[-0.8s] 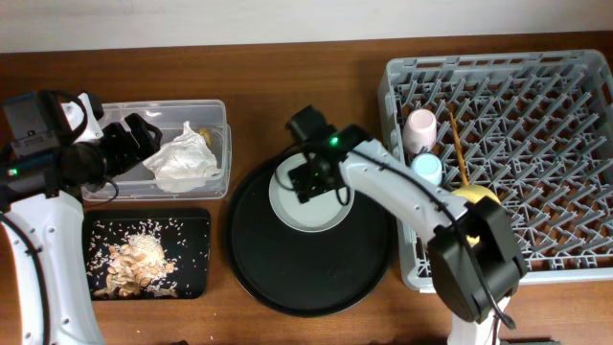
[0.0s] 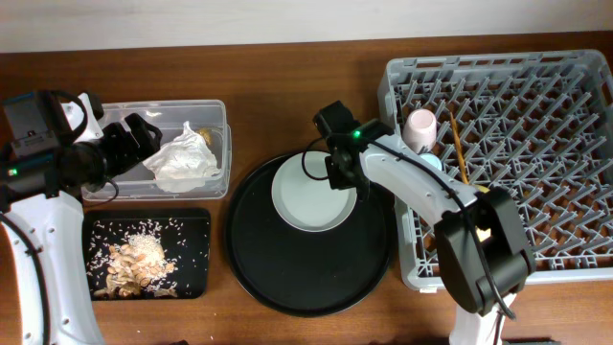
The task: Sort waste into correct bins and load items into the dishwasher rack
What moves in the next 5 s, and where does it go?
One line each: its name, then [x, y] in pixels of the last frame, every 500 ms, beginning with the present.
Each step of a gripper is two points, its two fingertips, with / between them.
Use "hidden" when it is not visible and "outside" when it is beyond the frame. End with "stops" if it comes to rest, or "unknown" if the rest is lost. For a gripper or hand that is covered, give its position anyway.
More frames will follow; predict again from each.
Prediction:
pale grey plate: [314, 192] [460, 75] [506, 62] [495, 100] [495, 106] stops
robot's left gripper: [120, 160]/[160, 133] [120, 160]/[160, 132] [120, 160]/[160, 132] [120, 160]/[160, 132] [120, 160]/[160, 132] [120, 160]/[160, 132] [119, 159]/[160, 132] [120, 160]/[160, 132] [120, 160]/[160, 132] [126, 158]/[167, 132] [180, 199]/[234, 205]
robot's right gripper: [347, 176]/[355, 175] [368, 137]/[368, 136] [551, 65]/[552, 65] [556, 77]/[556, 77] [503, 89]/[551, 75] [416, 77]/[459, 70] [529, 151]/outside [468, 213]/[546, 197] [413, 217]/[463, 202] stops

